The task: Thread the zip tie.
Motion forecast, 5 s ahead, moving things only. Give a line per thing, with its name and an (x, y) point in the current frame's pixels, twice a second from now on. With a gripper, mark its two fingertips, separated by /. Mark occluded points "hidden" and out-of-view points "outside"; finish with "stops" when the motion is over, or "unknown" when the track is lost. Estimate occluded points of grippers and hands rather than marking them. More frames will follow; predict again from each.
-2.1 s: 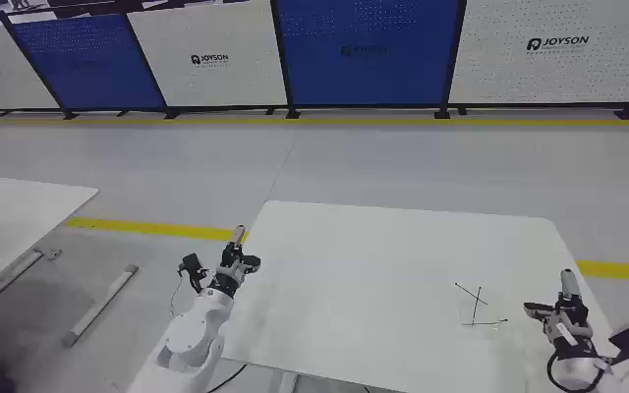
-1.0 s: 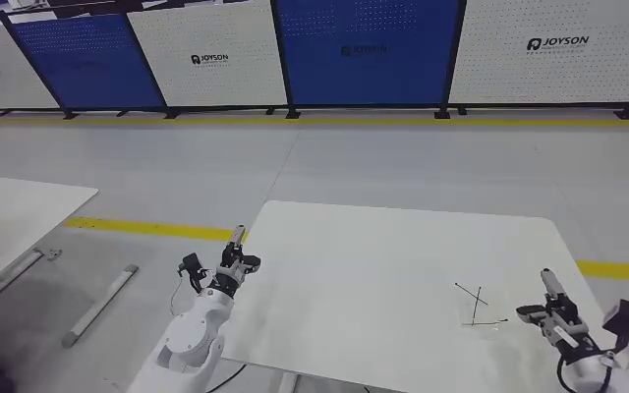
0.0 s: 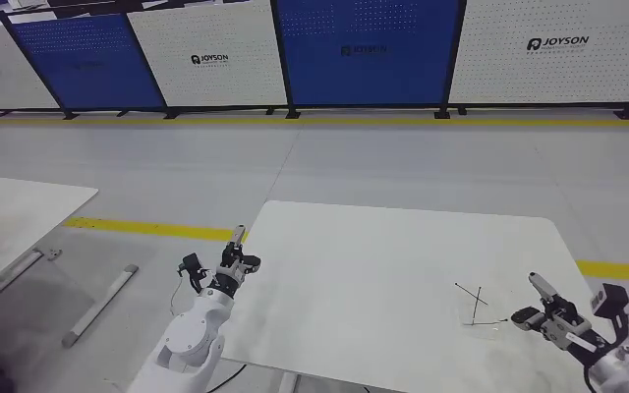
robot's right gripper: (532, 275)/(515, 313) (516, 287)/(525, 328) (514, 290)/(524, 327) (505, 308)/(539, 329) (504, 308)/(537, 329) (484, 307)/(521, 332) (484, 298)/(523, 326) (489, 303)/(527, 329) (494, 313)/(515, 327) (500, 317)/(508, 323) (499, 317)/(509, 324)

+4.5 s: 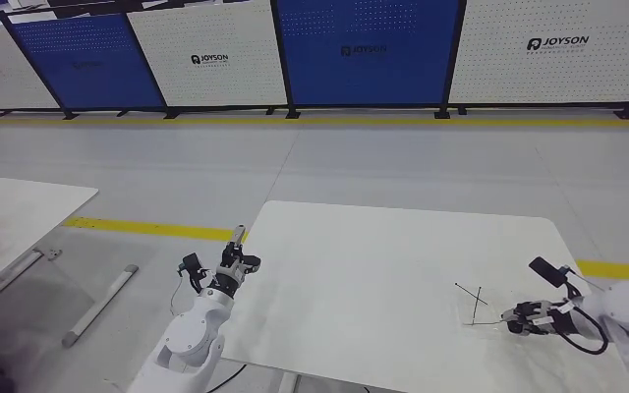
black zip tie: (486, 323) (487, 321) (488, 319) (489, 316) (493, 307) (470, 299) (444, 289) (431, 287) (410, 284) (397, 276) (390, 276)
robot's right gripper: (500, 317)/(508, 323) (499, 317)/(509, 324) (504, 319)/(505, 319) (506, 313)/(507, 313) (514, 306)/(514, 306) (494, 288)/(494, 288) (466, 285)/(467, 286) (443, 278)/(444, 279) (429, 280)/(429, 281) (406, 270)/(407, 270) (403, 272)/(403, 271)

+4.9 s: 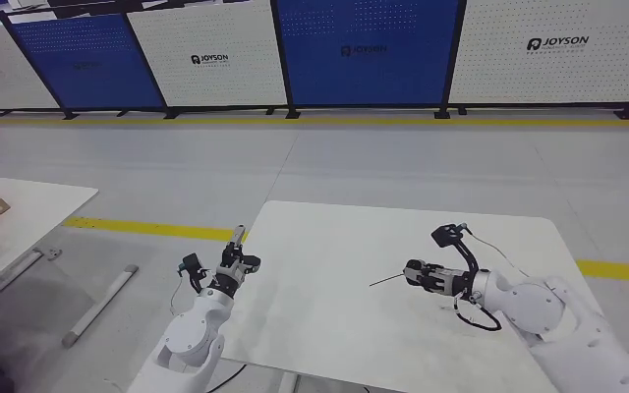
black zip tie: (390, 278) (389, 267) (388, 256) (388, 256) (381, 256) (374, 255) (367, 253) (363, 253) stops
robot's left gripper: (253, 256)/(240, 224) (253, 256)/(240, 224) (253, 256)/(240, 224) (267, 267)/(262, 226) (268, 272)/(266, 231) (268, 272)/(266, 231) (268, 272)/(266, 231) (268, 272)/(266, 231) (268, 272)/(266, 231) (285, 281)/(282, 238) (300, 286)/(299, 242)
robot's right gripper: (403, 272)/(403, 271) (402, 263)/(402, 263) (402, 251)/(402, 251) (402, 251)/(402, 251) (401, 242)/(401, 241) (387, 250)/(387, 249) (375, 242)/(376, 242) (372, 251)/(373, 250) stops

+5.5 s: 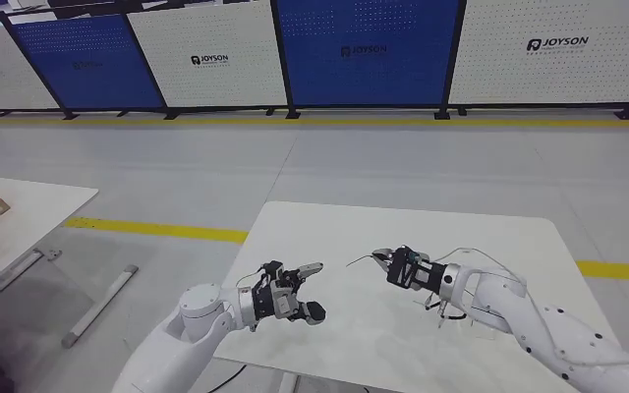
black zip tie: (363, 257) (358, 260) (354, 264) (354, 264) (351, 268) (351, 268) (351, 268) (351, 268) (351, 268) (351, 269) (341, 262)
robot's left gripper: (325, 312)/(321, 260) (328, 297)/(318, 245) (328, 298)/(324, 247) (341, 292)/(328, 237) (347, 290)/(329, 235) (351, 288)/(332, 233) (351, 291)/(332, 237) (354, 280)/(343, 248) (353, 269)/(350, 260) (353, 267)/(353, 267) (342, 255)/(342, 254)
robot's right gripper: (371, 254)/(371, 253) (364, 258)/(364, 258) (359, 262)/(359, 262) (359, 262)/(359, 262) (355, 267)/(355, 266) (355, 267)/(355, 266) (355, 267)/(355, 266) (355, 267)/(355, 266) (355, 267)/(355, 266) (354, 268)/(354, 267) (357, 286)/(371, 242)

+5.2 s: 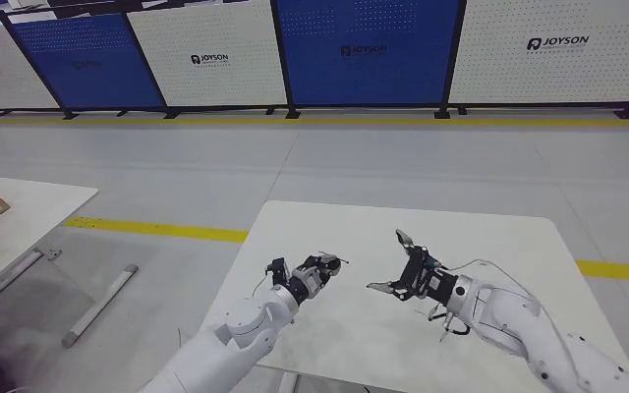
black zip tie: (334, 256) (329, 256) (327, 257) (327, 259) (328, 262) (332, 267) (339, 270) stops
robot's left gripper: (336, 254)/(336, 253) (335, 258)/(335, 257) (328, 255)/(328, 255) (329, 257)/(329, 257) (331, 259)/(331, 259) (335, 264)/(335, 264) (341, 267)/(341, 266) (340, 265)/(340, 264) (343, 266)/(343, 266) stops
robot's right gripper: (368, 286)/(396, 232) (371, 283)/(404, 235) (372, 266)/(398, 246) (370, 270)/(391, 260) (382, 263)/(392, 272) (378, 267)/(387, 280) (366, 281)/(374, 292) (366, 280)/(374, 291) (361, 279)/(372, 287) (362, 280)/(369, 289) (366, 276)/(371, 290)

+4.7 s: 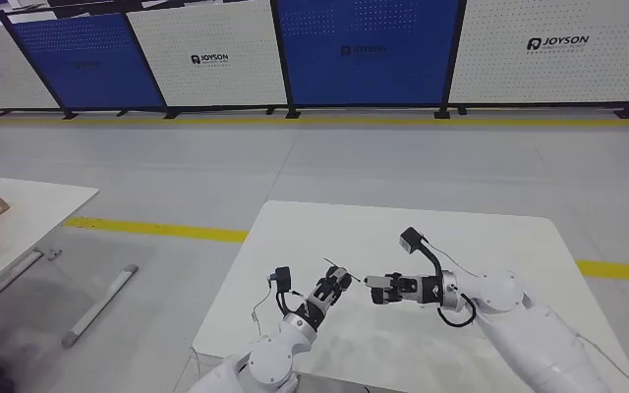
black zip tie: (342, 270) (344, 270) (345, 273) (345, 273) (348, 276) (353, 282) (358, 289) stops
robot's left gripper: (345, 267)/(345, 267) (347, 267)/(347, 267) (348, 269)/(348, 269) (347, 269)/(347, 269) (348, 270)/(348, 270) (342, 286)/(349, 261) (346, 290)/(355, 266) (353, 293)/(355, 266) (354, 294)/(359, 265) (355, 295)/(359, 269) (361, 282)/(362, 275)
robot's right gripper: (366, 281)/(370, 293) (367, 274)/(373, 290) (360, 279)/(363, 286) (357, 282)/(359, 287) (358, 286)/(358, 287) (357, 287)/(357, 287) (369, 297)/(369, 298) stops

